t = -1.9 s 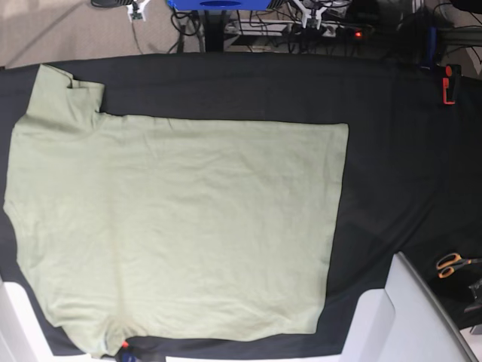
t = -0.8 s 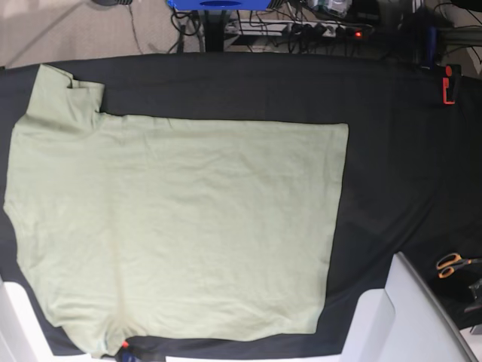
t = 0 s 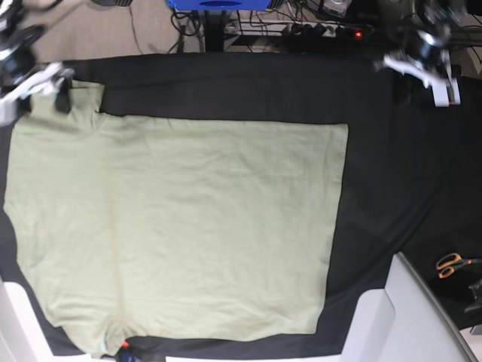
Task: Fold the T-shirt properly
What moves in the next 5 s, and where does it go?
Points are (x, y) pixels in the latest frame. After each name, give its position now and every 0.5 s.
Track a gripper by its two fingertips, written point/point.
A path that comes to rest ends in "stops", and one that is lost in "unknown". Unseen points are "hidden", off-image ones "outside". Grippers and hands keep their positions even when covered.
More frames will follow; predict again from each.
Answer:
light green T-shirt: (169, 219) (169, 219) (169, 219) (169, 219) (169, 219) (169, 219) (170, 216) (171, 200) (173, 186) (170, 206) (170, 215)
robot's left gripper: (400, 103)/(399, 103) (424, 114)/(419, 116) (421, 103)/(415, 104) (408, 104)/(399, 108) (367, 115)/(346, 127) (339, 135)/(320, 147) (320, 139)/(320, 139) (331, 116)/(330, 117) (344, 113)/(343, 113) (330, 156)/(330, 157) (324, 177)/(323, 177)
robot's right gripper: (60, 120)/(28, 117) (7, 132)/outside (39, 128)/(24, 113) (44, 115)/(42, 113) (44, 109)/(44, 108) (43, 107)/(43, 107) (43, 104)/(43, 104) (27, 84)/(26, 84) (19, 92)/(18, 92) (25, 136)/(24, 136) (29, 171)/(28, 171)

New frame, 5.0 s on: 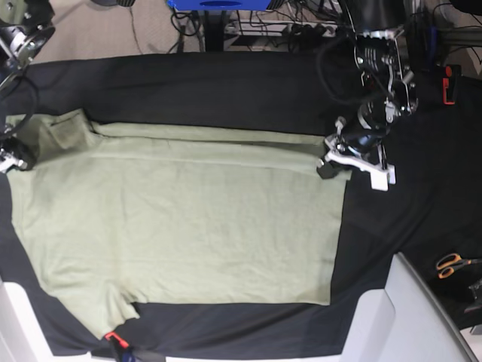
light green T-shirt: (170, 215) (170, 221) (170, 224) (170, 224) (170, 224) (170, 224) (170, 224) (170, 224) (171, 223) (180, 204) (183, 174)
robot's left gripper: (324, 175)/(323, 175) (318, 197)/(318, 198) (311, 205)/(310, 205) (346, 214)/(315, 232) (370, 142)/(349, 154) (366, 128)/(346, 139) (362, 126)/(334, 145) (348, 161)/(323, 185) (315, 167)/(314, 167) (329, 146)/(329, 146) (339, 104)/(338, 105)
robot's right gripper: (28, 170)/(28, 170) (32, 197)/(32, 197) (37, 216)/(36, 216) (15, 233)/outside (8, 139)/outside (14, 162)/(13, 138) (29, 147)/(29, 146) (29, 146)/(29, 145) (29, 146)/(29, 145) (31, 139)/(31, 138) (28, 92)/(28, 91)

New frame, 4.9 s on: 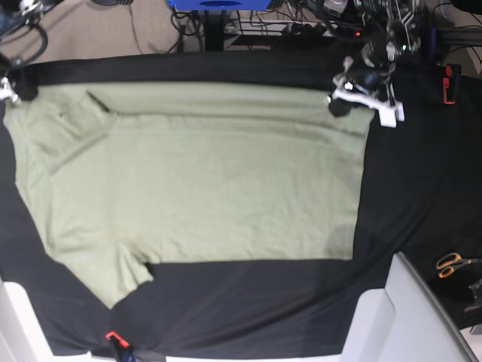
light green T-shirt: (183, 176) (184, 165) (185, 158) (185, 158) (185, 158) (185, 158) (185, 158) (185, 158) (184, 156) stops
robot's left gripper: (338, 114)/(337, 114) (340, 90)/(339, 90) (378, 75)/(350, 91) (462, 121)/(431, 140) (437, 125)/(418, 133) (440, 124)/(420, 132) (439, 123)/(420, 131) (438, 123)/(419, 131) (430, 126)/(410, 133) (428, 126)/(408, 133) (419, 124)/(398, 130)
robot's right gripper: (28, 99)/(28, 99) (29, 83)/(29, 83) (22, 87)/(13, 71) (14, 206)/outside (45, 209)/(31, 197) (15, 205)/(0, 192) (34, 199)/(19, 186) (37, 195)/(36, 194) (35, 191)/(34, 190) (37, 163)/(35, 162) (34, 210)/(8, 201)

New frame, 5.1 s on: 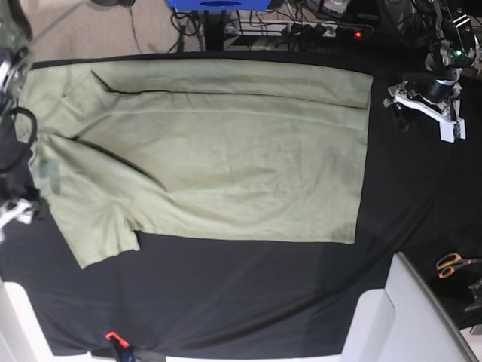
light green T-shirt: (186, 152) (186, 152) (186, 152) (186, 152) (186, 152) (186, 152) (186, 151) (186, 148) (185, 145) stops
robot's left gripper: (419, 125)/(397, 130) (419, 124)/(398, 129) (419, 132)/(398, 137) (414, 176)/(388, 192) (380, 188)/(353, 204) (358, 194)/(341, 202) (344, 188)/(343, 188) (351, 163)/(350, 163) (384, 158)/(353, 171) (387, 185)/(366, 196) (372, 195)/(351, 206)
robot's right gripper: (40, 218)/(16, 209) (64, 209)/(41, 200) (56, 205)/(50, 203) (54, 203)/(53, 202) (52, 200)/(51, 199) stops

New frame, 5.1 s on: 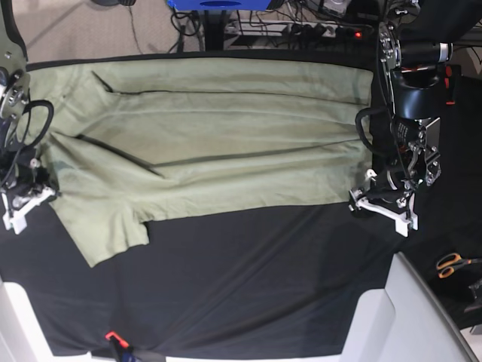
light green T-shirt: (185, 143) (185, 143) (188, 146) (191, 150) (191, 155) (191, 154) (187, 148) (186, 144) (185, 141) stops
robot's left gripper: (372, 195)/(351, 206) (361, 195)/(360, 196) (365, 227)/(364, 228) (367, 247)/(366, 247) (367, 259)/(366, 259) (367, 251)/(366, 251) (359, 230)/(358, 230) (358, 210)/(357, 210) (356, 189)/(355, 189) stops
robot's right gripper: (54, 199)/(52, 198) (54, 201)/(52, 200) (61, 219)/(60, 219) (47, 241)/(45, 241) (48, 241)/(46, 241) (49, 247)/(47, 247) (49, 215)/(48, 215) (43, 201)/(41, 202) (57, 182)/(39, 189) (65, 221)/(32, 229) (65, 210)/(47, 213)

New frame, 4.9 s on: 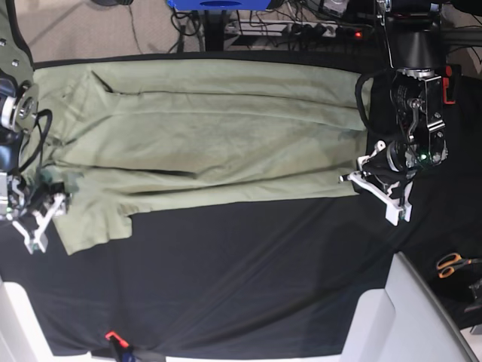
robot's left gripper: (357, 189)/(356, 189) (357, 189)/(356, 189) (357, 191)/(355, 191) (357, 191)/(355, 191) (356, 189)/(355, 189) (356, 191)/(355, 191) (358, 208)/(357, 208) (350, 189)/(348, 189) (354, 187)/(353, 187) (372, 202)/(371, 202) (382, 216)/(381, 216)
robot's right gripper: (66, 213)/(43, 215) (56, 219)/(53, 219) (51, 231)/(39, 233) (62, 213)/(44, 217) (55, 213)/(53, 213) (49, 229)/(48, 229) (37, 238)/(37, 238) (28, 208)/(27, 208) (41, 217)/(41, 217) (55, 246)/(54, 246) (67, 261)/(66, 261)

